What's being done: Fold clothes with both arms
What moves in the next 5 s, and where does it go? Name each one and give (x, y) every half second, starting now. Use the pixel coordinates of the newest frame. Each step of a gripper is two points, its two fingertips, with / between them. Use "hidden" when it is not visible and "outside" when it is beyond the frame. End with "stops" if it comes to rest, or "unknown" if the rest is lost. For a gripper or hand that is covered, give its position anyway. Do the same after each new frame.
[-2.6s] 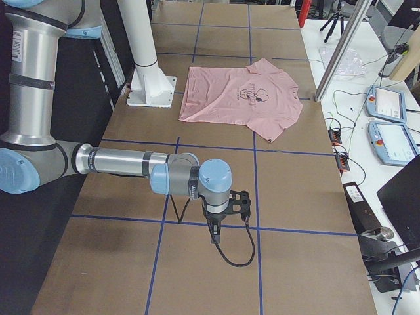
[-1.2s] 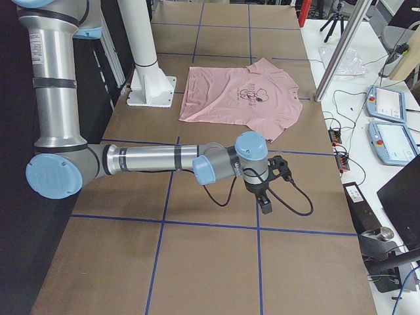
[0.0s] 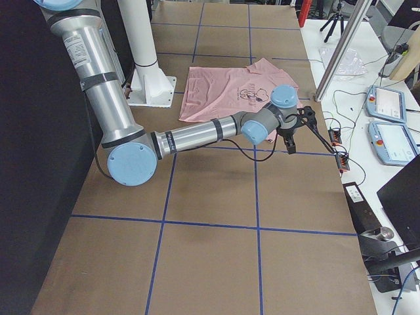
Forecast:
robot's left gripper: outside (269, 3)/(261, 8) (269, 3)/(261, 8) (269, 3)/(261, 8) (269, 3)/(261, 8) (269, 3)/(261, 8) (269, 3)/(261, 8) (269, 3)/(261, 8) (269, 3)/(261, 8) (268, 4)/(260, 10) (267, 19)/(262, 24)
robot's right gripper: (284, 134)/(290, 151) (283, 124)/(284, 137) (276, 129)/(276, 139) (272, 132)/(272, 141) (270, 134)/(270, 142) (270, 139)/(270, 141) (273, 134)/(273, 135) (274, 108)/(274, 108) (271, 102)/(271, 102) (272, 91)/(271, 100) (283, 97)/(285, 109)

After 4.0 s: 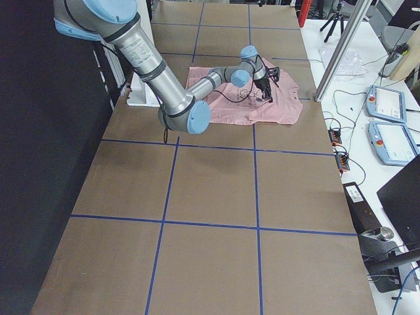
robot's left gripper: (269, 3)/(261, 8) (269, 4)/(261, 9) (267, 19)/(262, 23) (264, 39)/(262, 44) (263, 54)/(263, 58) (265, 57)/(264, 61) (264, 60)/(264, 63) (264, 61)/(264, 61) (265, 61)/(265, 61) (265, 69)/(265, 69) (264, 73)/(265, 76)
robot's right gripper: (271, 102)/(271, 102) (272, 91)/(271, 100) (282, 96)/(285, 108) (285, 121)/(291, 136) (284, 124)/(290, 139) stops

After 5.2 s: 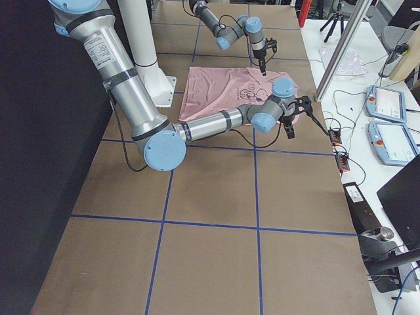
robot's left gripper: (264, 70)/(264, 76) (253, 57)/(251, 64) (225, 53)/(222, 58) (202, 58)/(200, 63) (194, 65)/(193, 69) (193, 67)/(193, 70) (192, 68)/(191, 70) stops
robot's right gripper: (284, 121)/(289, 136) (261, 106)/(262, 121) (217, 98)/(214, 112) (196, 97)/(192, 111) (195, 97)/(191, 110) (195, 97)/(191, 110) (195, 97)/(191, 110) (194, 97)/(191, 110) (190, 102)/(187, 113) (186, 112)/(183, 119) (184, 115)/(182, 122)

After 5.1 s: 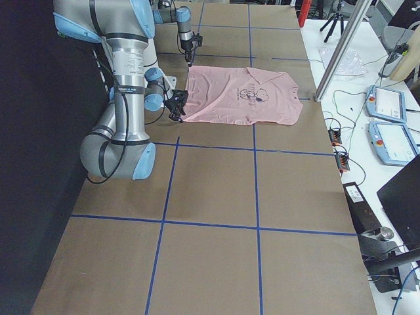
pink printed T-shirt: (241, 97) (241, 97) (241, 97) (238, 95) (230, 92) (229, 92) (236, 96) (239, 96) (241, 96) stops
robot's left gripper: (190, 68)/(190, 68) (190, 68)/(190, 68) (190, 68)/(190, 68) (189, 65)/(189, 65) (181, 45)/(181, 45) (188, 38)/(188, 38) (217, 46)/(217, 46) (240, 51)/(240, 51) (259, 59)/(258, 60) (268, 54)/(266, 61) (260, 49)/(257, 57)
robot's right gripper: (184, 116)/(182, 122) (184, 117)/(182, 122) (183, 119)/(183, 119) (183, 115)/(183, 116) (175, 94)/(175, 94) (180, 81)/(180, 81) (215, 87)/(215, 87) (246, 100)/(246, 100) (271, 112)/(271, 113) (286, 118)/(286, 126) (282, 116)/(283, 128)

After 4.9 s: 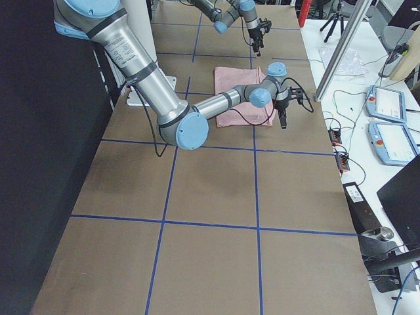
pink printed T-shirt: (243, 96) (243, 96) (243, 96) (243, 96) (243, 96) (243, 95) (243, 92) (250, 86) (258, 80) (262, 77) (262, 77)
robot's left gripper: (262, 49)/(259, 57) (238, 55)/(235, 61) (219, 67)/(218, 72) (216, 69)/(215, 73) (215, 69)/(215, 73) (216, 71)/(216, 71) (229, 60)/(229, 60) (261, 52)/(261, 52) (282, 52)/(282, 53) (282, 47)/(280, 52) (281, 44)/(277, 52)
robot's right gripper: (282, 116)/(284, 128) (278, 115)/(280, 127) (277, 113)/(279, 126) (276, 112)/(278, 125) (276, 113)/(278, 126) (276, 114)/(278, 127) (276, 114)/(277, 127) (275, 113)/(277, 126) (274, 110)/(276, 123) (266, 97)/(265, 110) (255, 94)/(254, 101)

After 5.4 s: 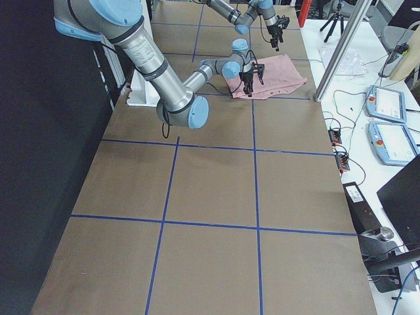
pink printed T-shirt: (262, 77) (262, 77) (262, 77) (262, 78) (262, 78) (258, 81) (253, 84) (245, 88) (238, 91) stops
robot's left gripper: (281, 44)/(277, 52) (280, 44)/(276, 52) (280, 44)/(276, 52) (280, 44)/(276, 52) (280, 44)/(276, 52) (280, 43)/(276, 51) (277, 46)/(274, 53) (263, 52)/(261, 58) (228, 58)/(226, 62) (202, 66)/(202, 70) (199, 71)/(199, 74)
robot's right gripper: (251, 92)/(250, 97) (246, 92)/(246, 96) (243, 94)/(242, 97) (242, 95)/(241, 98) (241, 97)/(241, 98) (240, 96)/(240, 97) (226, 99)/(226, 100) (207, 99)/(207, 99) (201, 100)/(201, 101) stops

